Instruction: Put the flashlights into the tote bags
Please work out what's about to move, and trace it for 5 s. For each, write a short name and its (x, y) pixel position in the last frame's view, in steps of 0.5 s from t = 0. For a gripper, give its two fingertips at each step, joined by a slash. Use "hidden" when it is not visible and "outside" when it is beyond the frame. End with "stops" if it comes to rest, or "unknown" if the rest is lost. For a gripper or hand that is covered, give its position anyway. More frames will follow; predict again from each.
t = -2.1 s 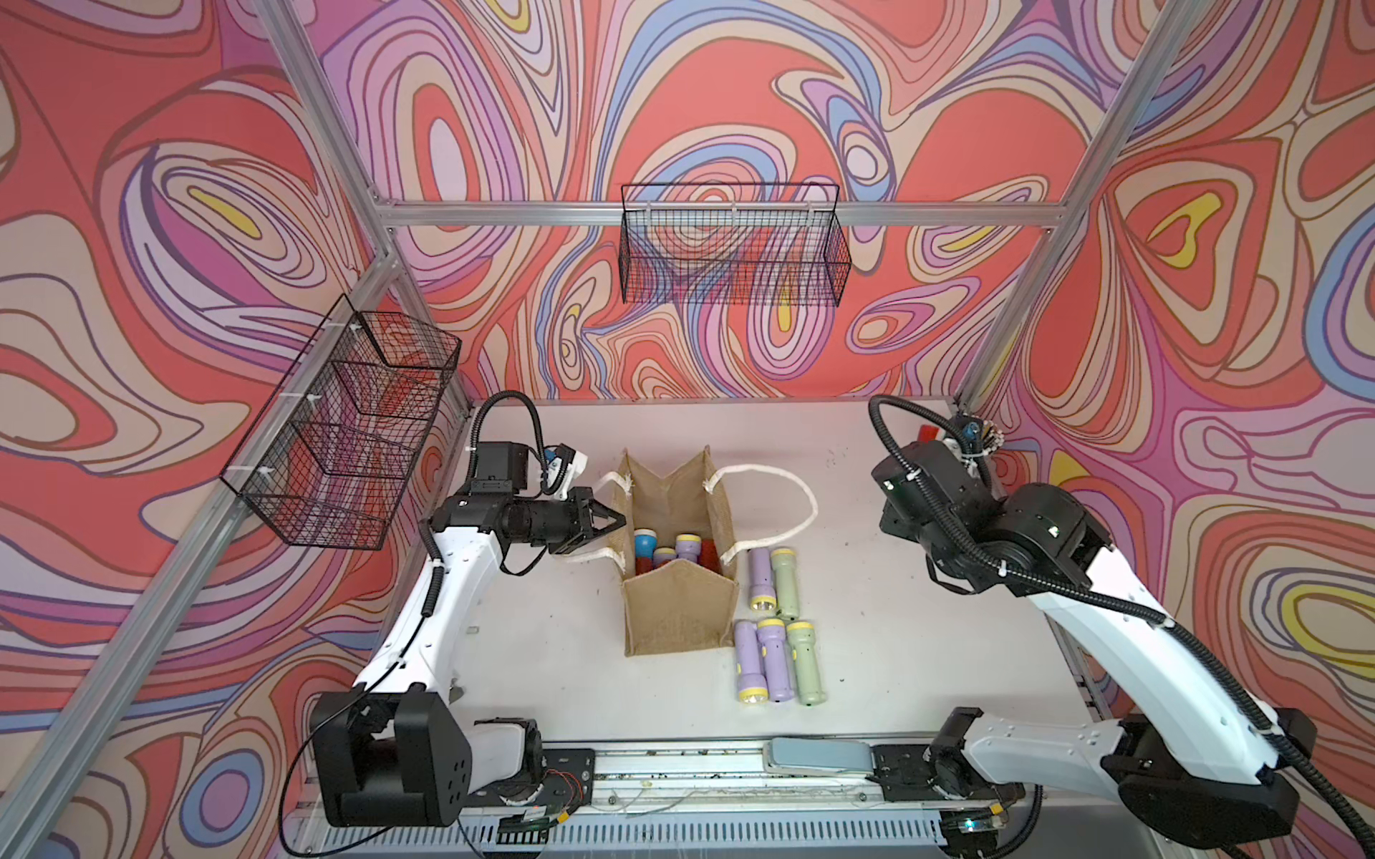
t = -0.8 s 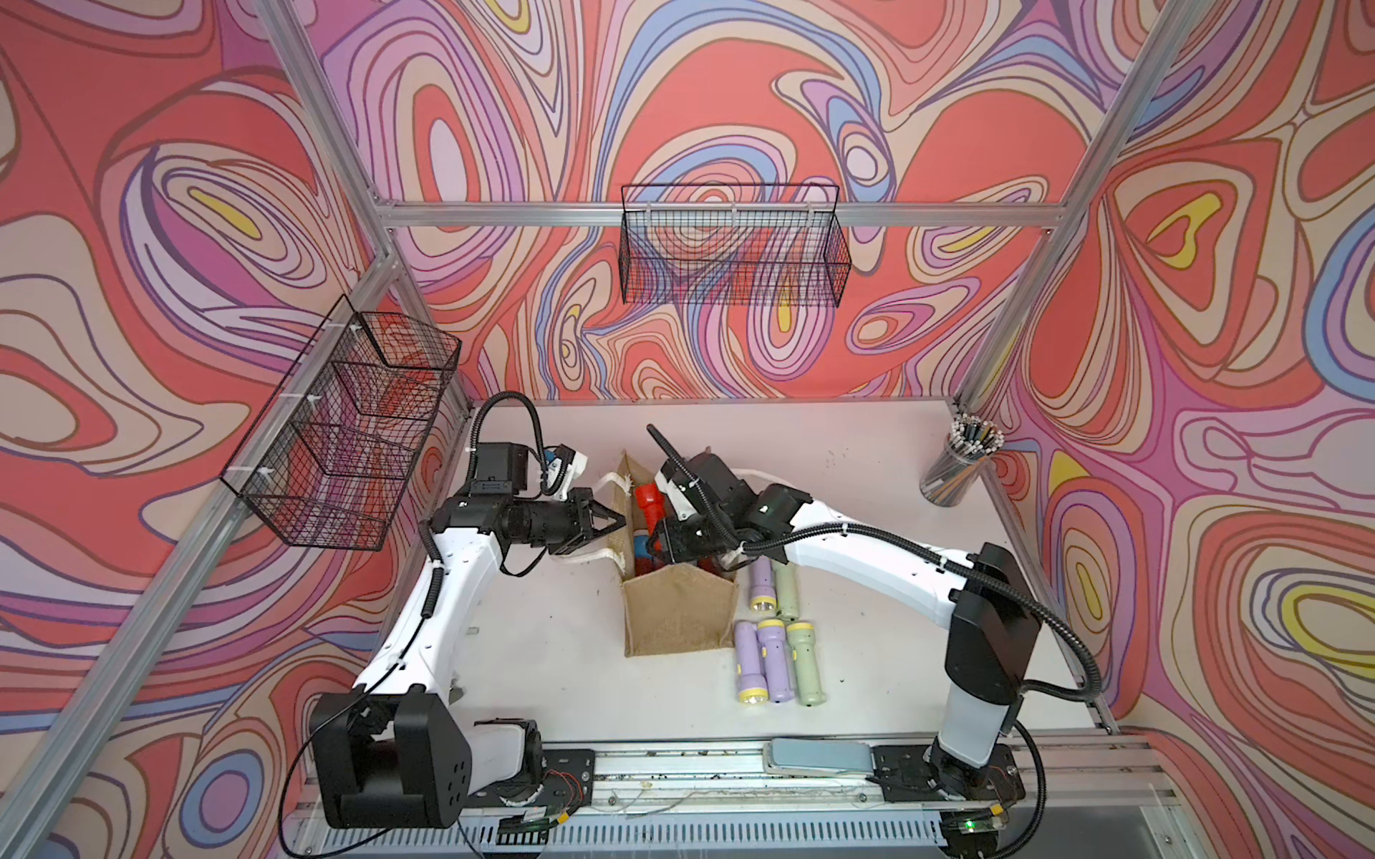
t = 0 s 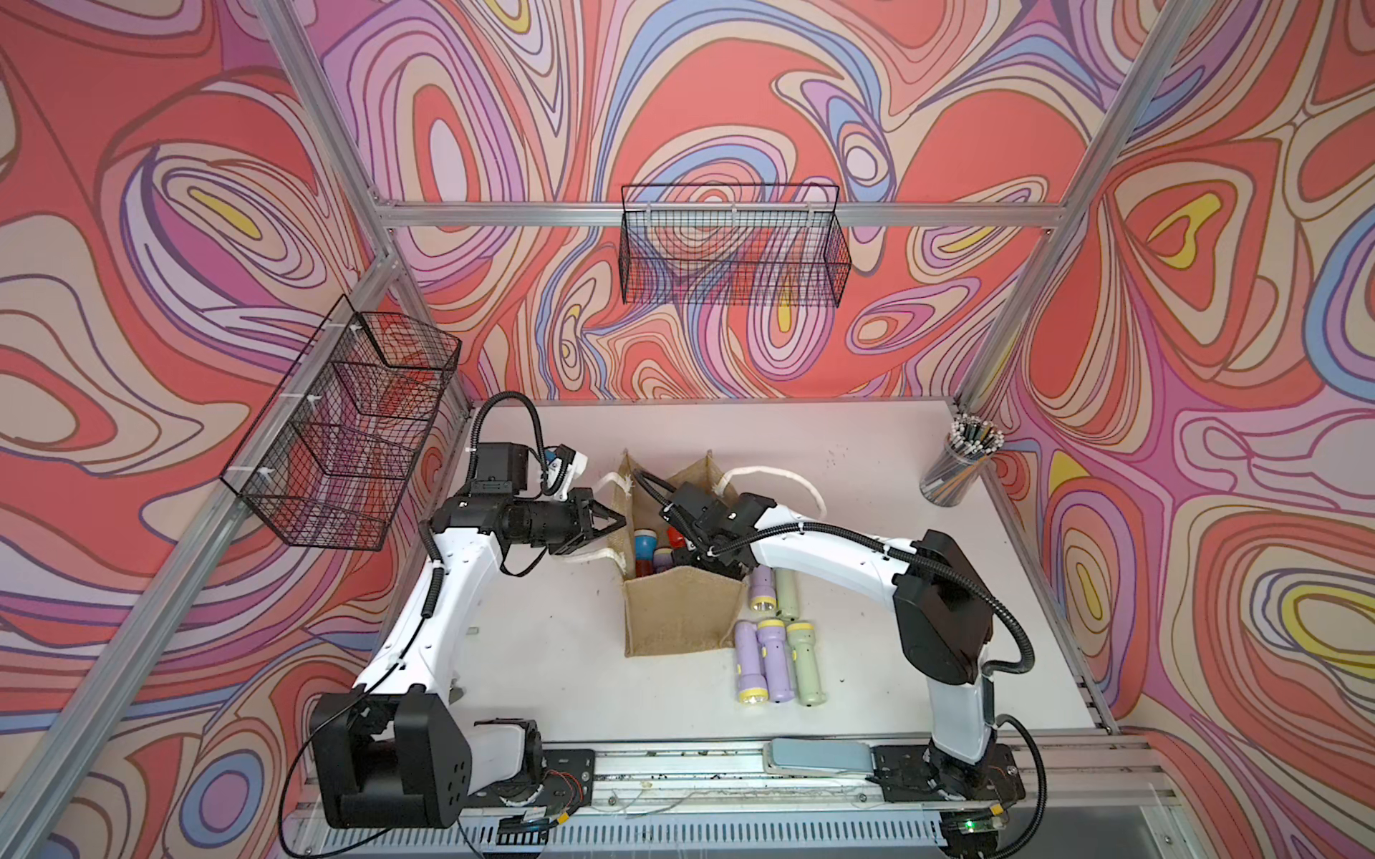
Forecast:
right gripper: (668, 552)/(687, 543) (670, 555)/(695, 542) (724, 577)/(752, 570) (791, 604)/(821, 605) (834, 631)/(867, 639) (793, 660)/(828, 664) (798, 669)/(829, 671) (805, 672)/(829, 672) (827, 638)/(850, 640) (868, 530)/(892, 533) (785, 493)/(810, 491)

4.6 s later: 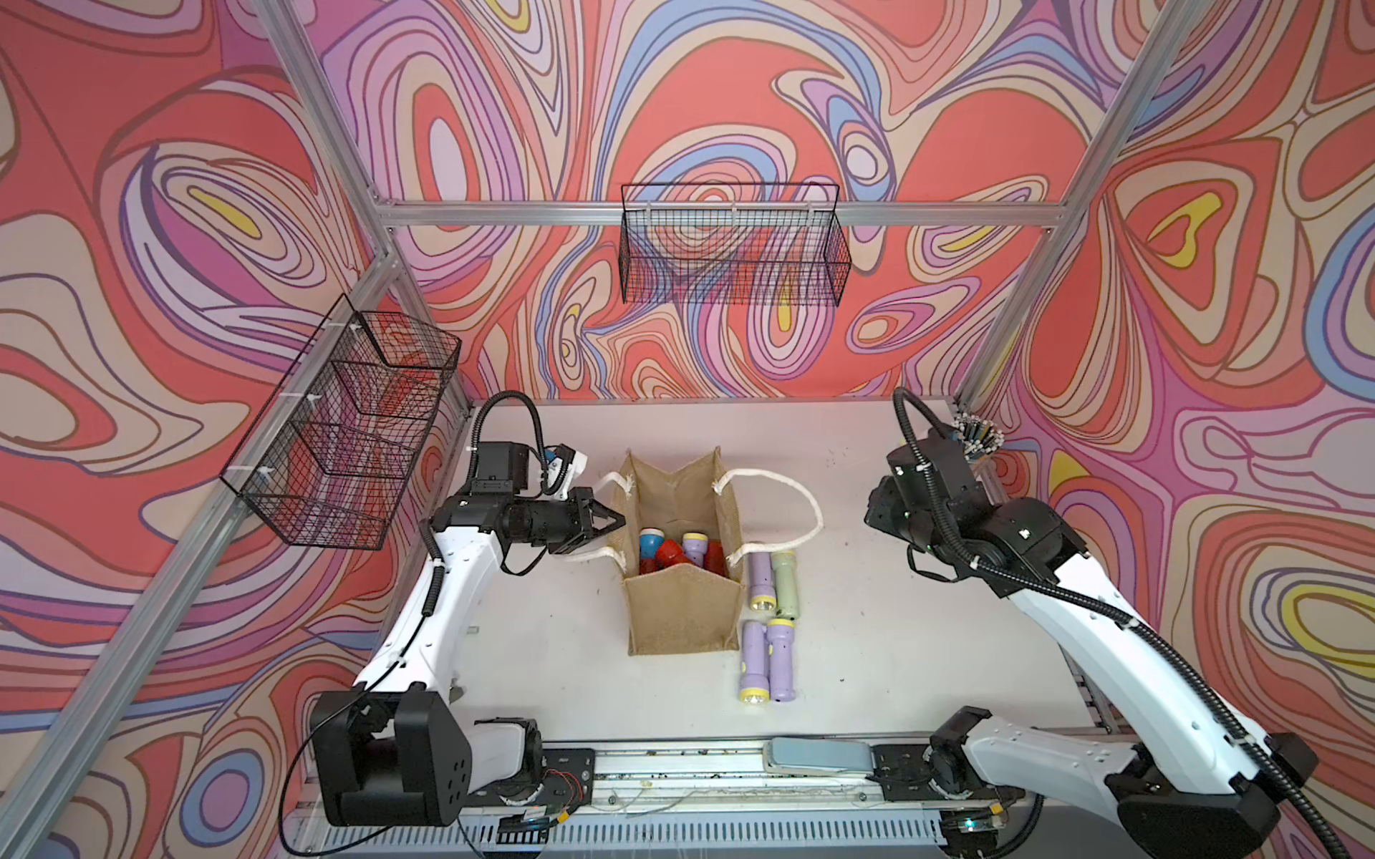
green flashlight: hidden hidden (679, 468) (651, 520) (666, 541) (663, 549) stops
right gripper: (877, 509)/(900, 511) (762, 489)/(787, 486) (666, 494)/(692, 487) (647, 539)/(666, 530) (662, 554)/(681, 543) (656, 556)/(680, 540) (651, 530)/(677, 518) (748, 521)/(777, 516) (815, 576)/(846, 577) (804, 636)/(836, 640) (769, 659)/(804, 664)

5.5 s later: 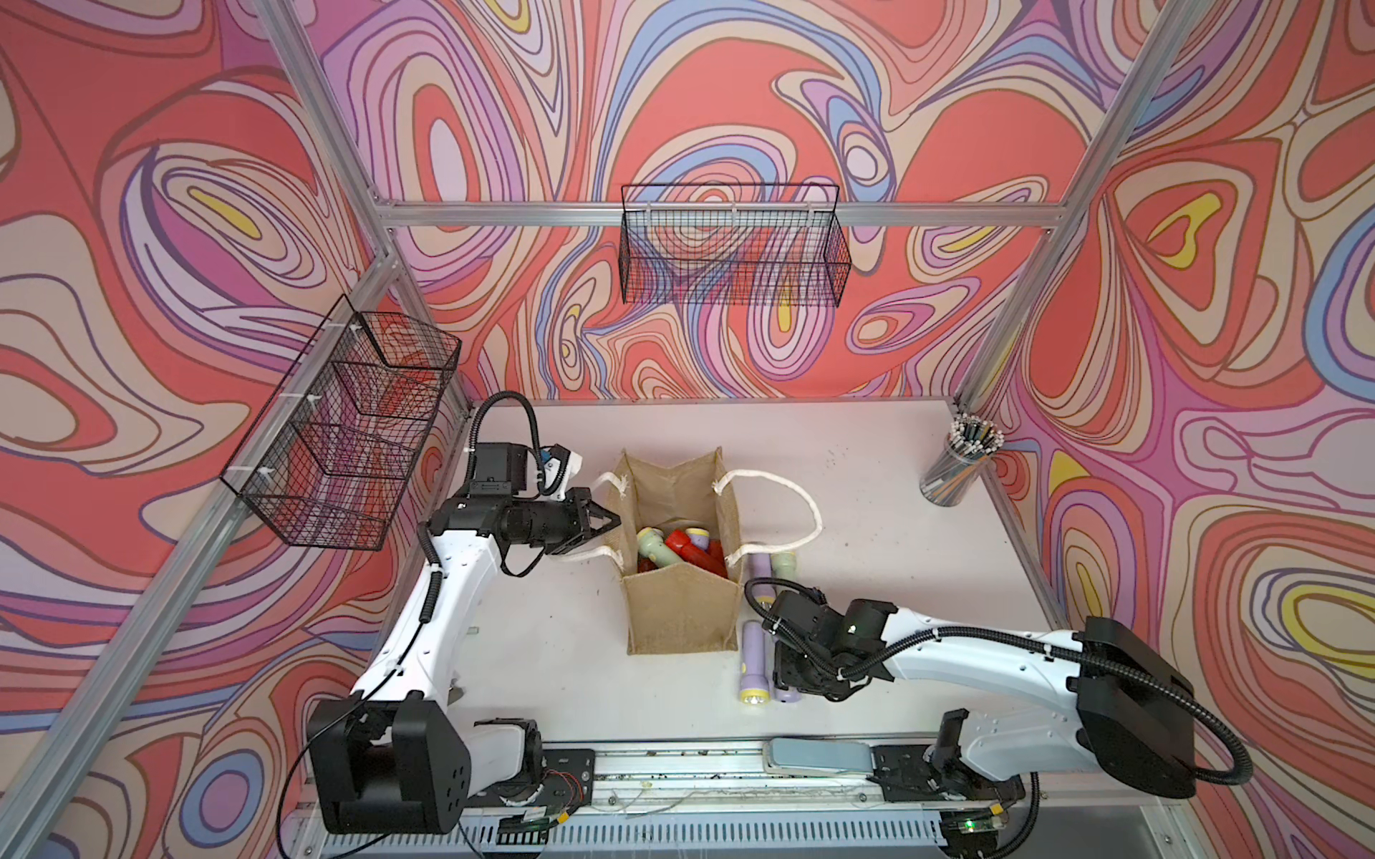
purple flashlight: (782, 659) hidden hidden hidden hidden (656, 508) (664, 542) (675, 543) (687, 543) stops
right gripper: (771, 670)/(801, 670) (782, 674)/(806, 674) (819, 672)/(842, 674) (790, 567)/(814, 566) (737, 490)/(760, 484) (650, 529)/(671, 518) (659, 557)/(679, 545) (674, 544)/(697, 530) (701, 507)/(727, 497) (735, 515)/(763, 509) (774, 555)/(804, 553)

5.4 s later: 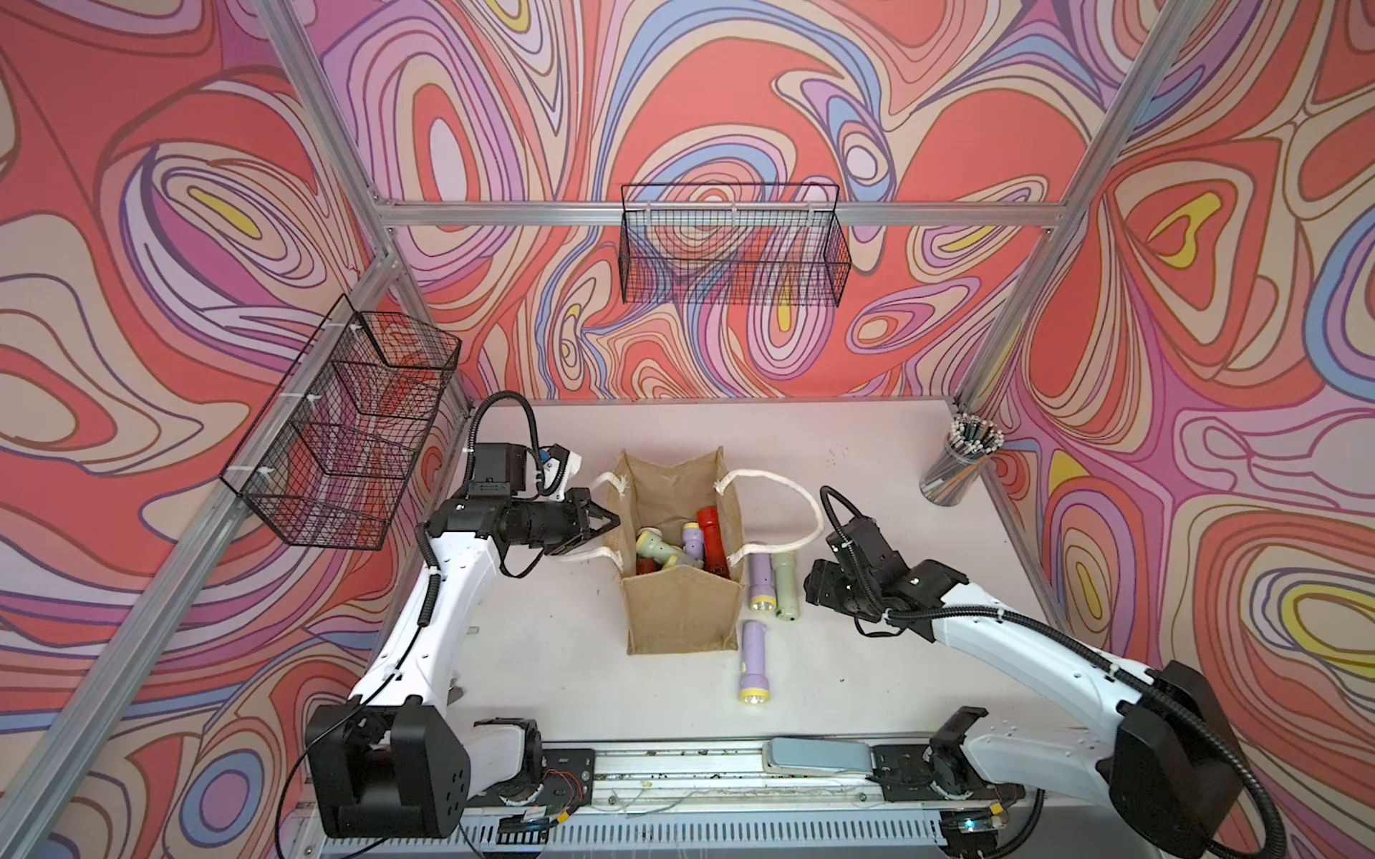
green flashlight: (786, 584) (786, 584) (786, 584) (789, 584) (793, 584) hidden hidden (690, 462) (647, 509) (655, 534) (664, 537)
right gripper: (806, 586)/(836, 588) (784, 594)/(814, 597) (779, 592)/(807, 594) (782, 595)/(806, 595) (807, 593)/(829, 593) (852, 558)/(875, 558) (808, 491)/(833, 488) (677, 489)/(703, 482) (638, 532)/(662, 523) (651, 551)/(666, 535) (663, 551)/(672, 527)

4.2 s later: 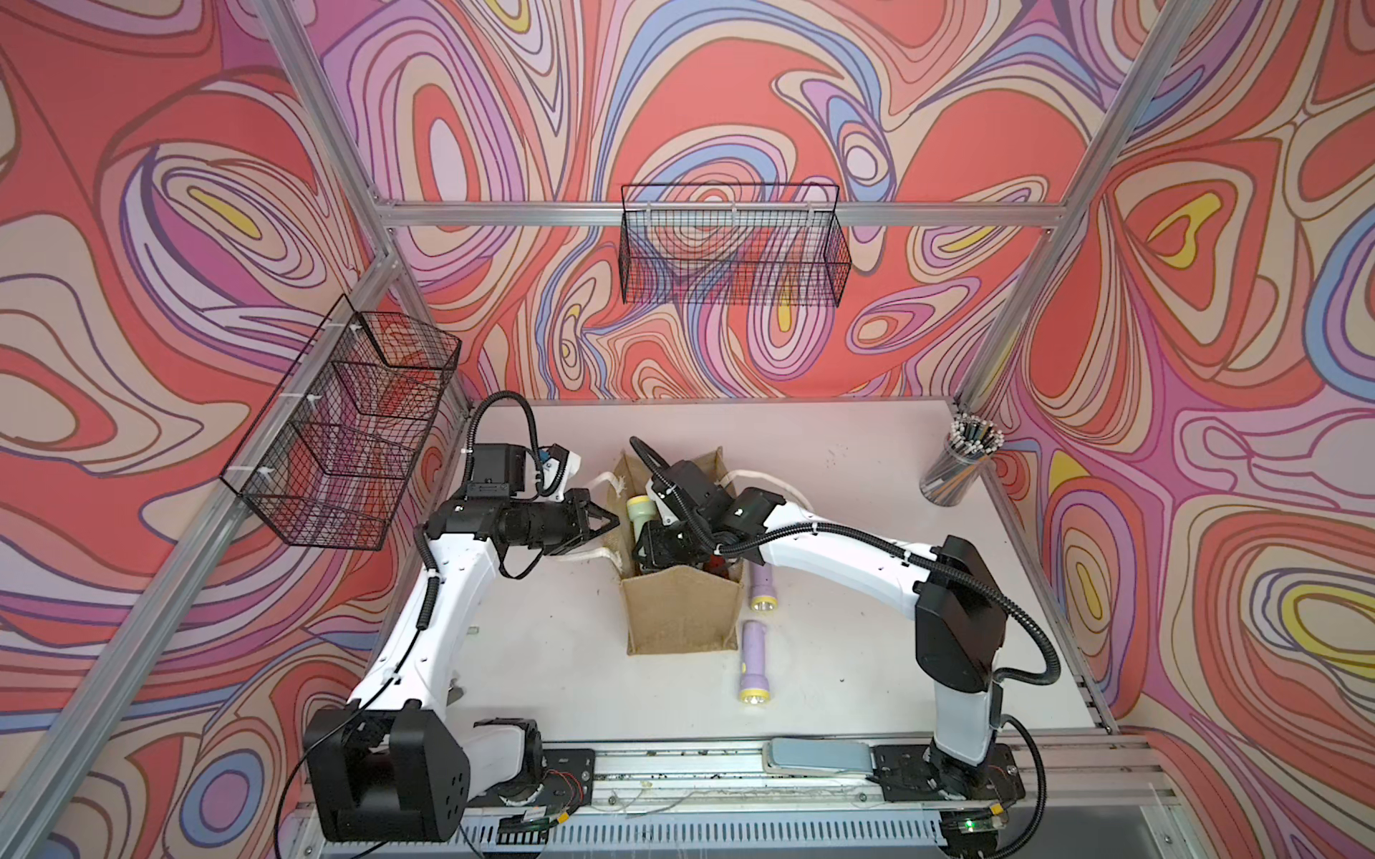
purple flashlight: (754, 661) (754, 661) (754, 661) (754, 661) (754, 661) (754, 661) (754, 661) (754, 661) (758, 661) (842, 638) (846, 500)
right gripper: (640, 552)/(662, 541) (658, 550)/(669, 530) (663, 553)/(674, 527) (685, 523)/(707, 509) (723, 552)/(751, 548) (764, 598)/(794, 601) (778, 630)/(809, 638) (751, 643)/(781, 650) (748, 646)/(771, 649) (831, 623)/(855, 629) (838, 485)/(862, 492)

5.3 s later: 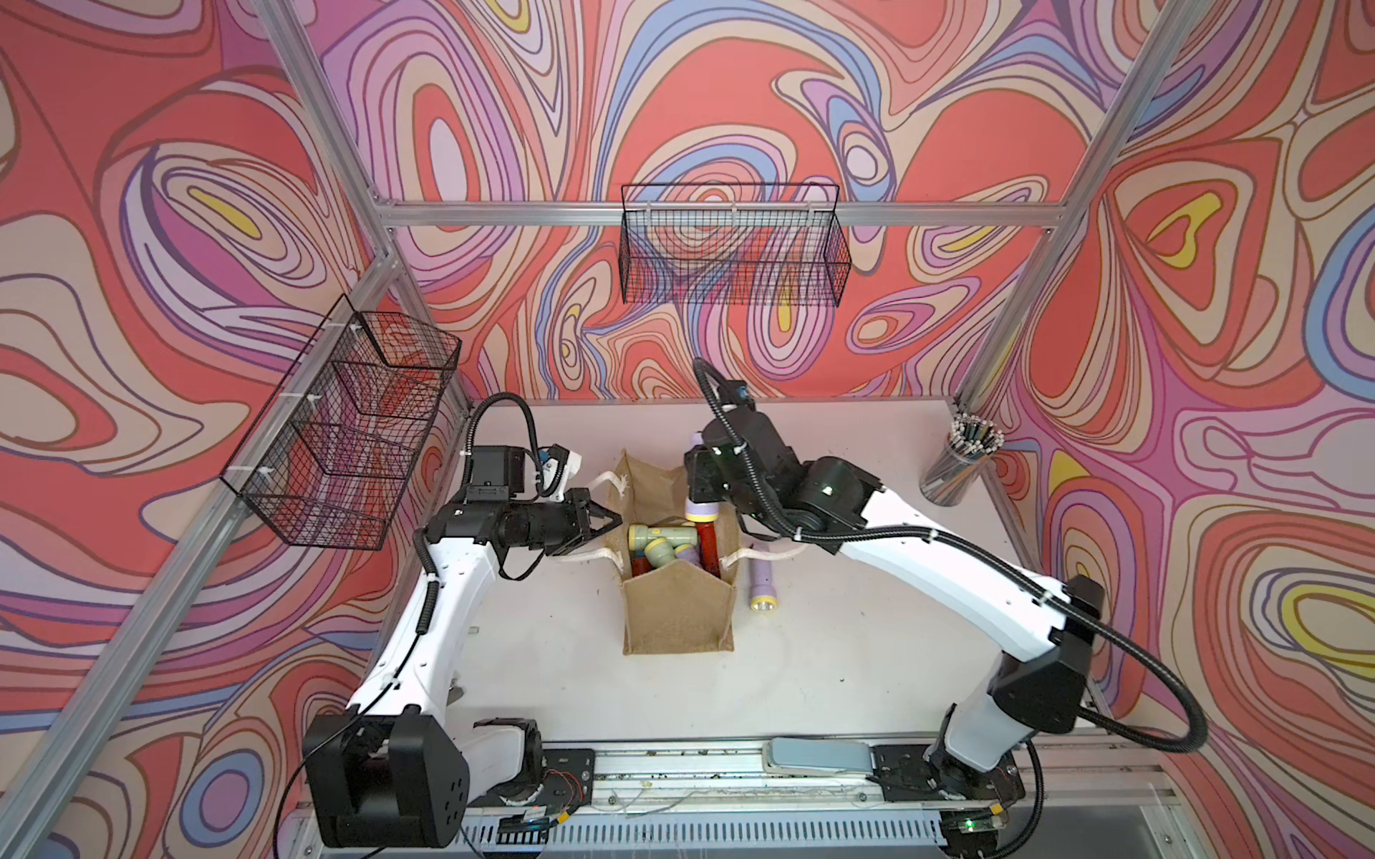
purple flashlight: (700, 479) hidden hidden hidden (687, 548) stops
purple flashlight: (761, 578) (761, 578) (761, 578) (761, 578) (761, 578) (761, 578) (761, 578) (761, 578) (767, 578) (797, 570) (825, 560)
right gripper: (687, 472)/(713, 472) (678, 502)/(703, 507) (669, 531)/(693, 541) (693, 509)/(719, 519) (754, 500)/(782, 510) (835, 546)/(862, 557) (784, 560)/(811, 571) (758, 557)/(787, 564) (753, 559)/(780, 562) (785, 555)/(808, 555) (812, 545)/(836, 545)

